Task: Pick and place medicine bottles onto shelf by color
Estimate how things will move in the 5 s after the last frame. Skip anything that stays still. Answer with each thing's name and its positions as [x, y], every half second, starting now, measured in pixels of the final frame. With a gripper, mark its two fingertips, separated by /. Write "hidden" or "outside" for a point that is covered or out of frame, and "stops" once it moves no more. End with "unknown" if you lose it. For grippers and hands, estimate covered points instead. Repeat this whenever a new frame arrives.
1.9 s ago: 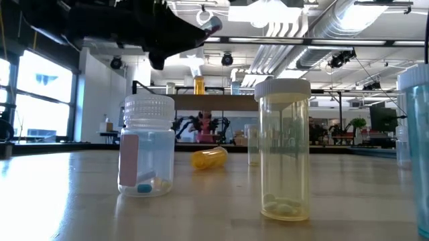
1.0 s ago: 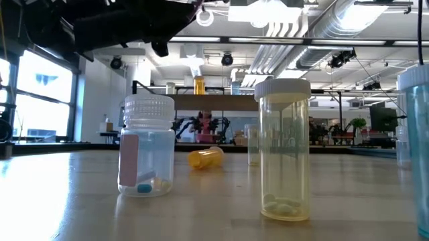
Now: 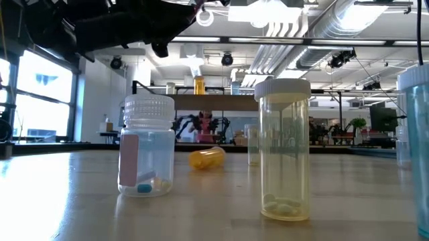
small clear bottle with pink label: [196, 7] [198, 8] [202, 19] [220, 44] [234, 63] [238, 74] [238, 84] [235, 85] stops
robot's left gripper: [197, 18]/[196, 12] [197, 19]/[196, 13] [198, 29]/[197, 19] [195, 36]/[196, 26] [185, 35]/[186, 25] [185, 37]/[185, 27] [185, 39]/[185, 29] stops
robot's right gripper: outside outside [204, 2]/[203, 7] [221, 38]/[222, 39] [235, 55]/[237, 57] [235, 67]/[238, 70] [234, 76]/[237, 78] [233, 79]/[235, 81] [231, 79]/[234, 80] [233, 79]/[236, 80] [238, 67]/[241, 69]

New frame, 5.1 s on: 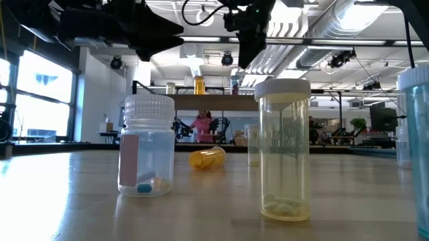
small clear bottle with green label: [405, 147] [405, 147] [405, 147] [405, 147] [405, 147] [405, 147] [405, 147] [404, 146] [385, 133] [318, 81] [284, 47]
robot's left gripper: [184, 41]/[185, 31] [183, 49]/[183, 40] [183, 50]/[183, 40] [183, 50]/[183, 42] [183, 50]/[183, 42] [183, 50]/[183, 44] [183, 47]/[184, 41] [183, 47]/[184, 41] [183, 49]/[184, 42] [181, 56]/[183, 51] [180, 62]/[181, 58]
robot's right gripper: [240, 66]/[243, 68] [254, 59]/[254, 63] [288, 65]/[289, 69] [335, 66]/[338, 71] [374, 95]/[380, 97] [399, 109]/[408, 113] [407, 131]/[418, 133] [408, 135]/[415, 137] [390, 122]/[396, 126] [312, 67]/[316, 74] [284, 36]/[288, 41]

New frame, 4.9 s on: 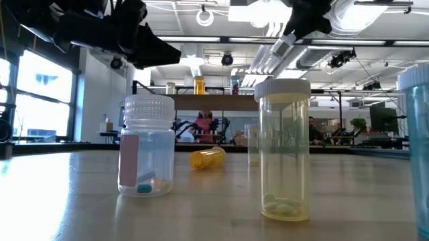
small clear bottle with green label: [284, 45] [286, 56] [278, 76] [274, 80] [271, 83] stops
robot's left gripper: [180, 60]/[181, 56] [179, 65]/[180, 61] [179, 66]/[180, 62] [179, 66]/[180, 62] [179, 66]/[180, 62] [179, 66]/[180, 62] [178, 68]/[179, 64] [178, 68]/[179, 64] [178, 68]/[179, 64] [178, 68]/[179, 63] [176, 75]/[177, 70]
robot's right gripper: [285, 37]/[289, 43] [284, 50]/[288, 53] [276, 70]/[280, 73] [269, 76]/[272, 78] [269, 78]/[273, 80] [269, 78]/[273, 80] [270, 78]/[273, 80] [268, 78]/[273, 80] [270, 79]/[275, 80] [269, 78]/[274, 80] [264, 56]/[268, 60]

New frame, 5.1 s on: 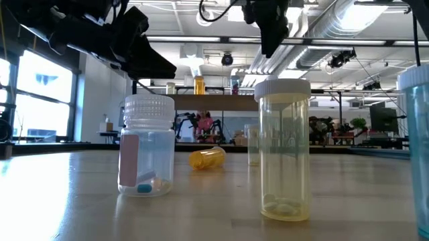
pale yellow vial with white cap: [255, 145] [255, 145] [255, 145] [255, 145] [255, 145] [255, 145] [255, 145] [255, 145] [255, 145] [240, 135] [204, 109]
robot's left gripper: [175, 76]/[176, 71] [176, 73]/[174, 66] [176, 74]/[174, 67] [176, 74]/[174, 67] [176, 75]/[175, 68] [176, 75]/[175, 68] [179, 67]/[178, 61] [181, 62]/[180, 56] [181, 62]/[179, 56] [180, 63]/[178, 57] [170, 83]/[164, 79]
robot's right gripper: [264, 55]/[268, 59] [273, 61]/[274, 66] [291, 78]/[292, 83] [292, 97]/[293, 101] [288, 132]/[290, 136] [281, 133]/[285, 139] [267, 147]/[272, 150] [244, 157]/[251, 157] [249, 163]/[256, 162] [243, 156]/[247, 156] [196, 123]/[201, 125]

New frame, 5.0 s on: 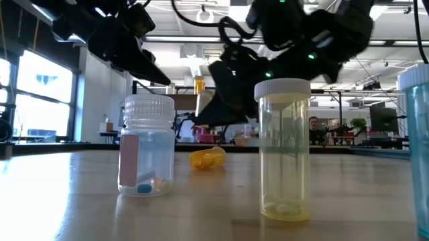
pale yellow vial with white cap: [204, 109] [183, 94] [177, 87] [176, 83] [176, 83] [176, 82] [176, 82] [175, 82] [173, 78] [166, 74] [165, 77]
robot's left gripper: [170, 83]/[164, 79] [170, 79]/[165, 75] [179, 67]/[176, 58] [184, 71]/[182, 64] [183, 71]/[181, 66] [181, 74]/[179, 70] [181, 73]/[180, 70] [182, 73]/[180, 69] [178, 67]/[178, 65] [168, 66]/[170, 64] [164, 75]/[167, 74]
robot's right gripper: [196, 123]/[201, 125] [173, 104]/[177, 106] [171, 101]/[175, 103] [169, 96]/[173, 99] [169, 96]/[173, 99] [168, 94]/[172, 97] [167, 93]/[172, 96] [166, 90]/[175, 96] [183, 61]/[192, 71] [191, 49]/[199, 58] [194, 54]/[203, 61]

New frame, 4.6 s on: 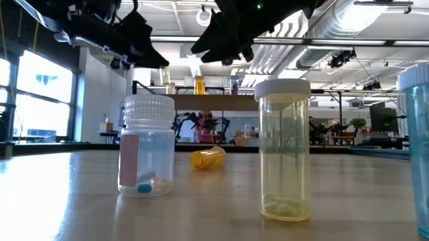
pale yellow vial with white cap: [165, 74] [165, 78] [164, 82] [164, 86] stops
robot's left gripper: [166, 67]/[169, 65] [164, 77]/[167, 76] [165, 81]/[168, 80] [165, 81]/[168, 80] [164, 81]/[169, 79] [164, 75]/[169, 72] [160, 59]/[164, 53] [154, 63]/[154, 56] [147, 60]/[141, 50] [134, 70]/[125, 56] [139, 76]/[132, 66]
robot's right gripper: [193, 52]/[201, 61] [194, 54]/[203, 61] [194, 54]/[203, 62] [194, 54]/[203, 62] [194, 55]/[204, 62] [195, 56]/[204, 63] [200, 61]/[209, 68] [228, 58]/[235, 68] [251, 67]/[259, 79] [258, 44]/[261, 64] [211, 30]/[212, 56]

